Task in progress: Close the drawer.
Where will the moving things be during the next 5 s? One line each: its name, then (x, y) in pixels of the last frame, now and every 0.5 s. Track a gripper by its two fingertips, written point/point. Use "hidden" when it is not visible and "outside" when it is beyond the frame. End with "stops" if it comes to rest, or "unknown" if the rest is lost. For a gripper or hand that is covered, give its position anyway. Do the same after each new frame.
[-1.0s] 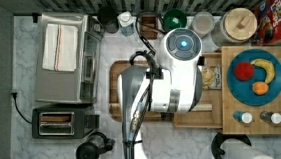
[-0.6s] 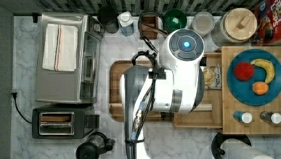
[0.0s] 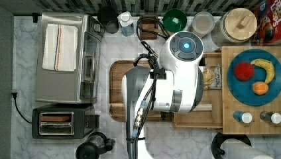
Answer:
wooden drawer with black handle: (197, 90) (197, 90) (197, 90) (197, 90) (197, 90) (197, 90) (197, 90) (197, 90) (202, 90) (214, 90) (234, 90)
gripper: (168, 79)/(159, 71) (164, 79)/(144, 72) (138, 86)/(130, 85) (138, 84)/(134, 85) (144, 83)/(141, 84) (150, 88)/(147, 88) (154, 90)/(150, 90) (158, 83)/(155, 84) (166, 88)/(163, 89) (178, 89)/(175, 90) (200, 87)/(197, 88)

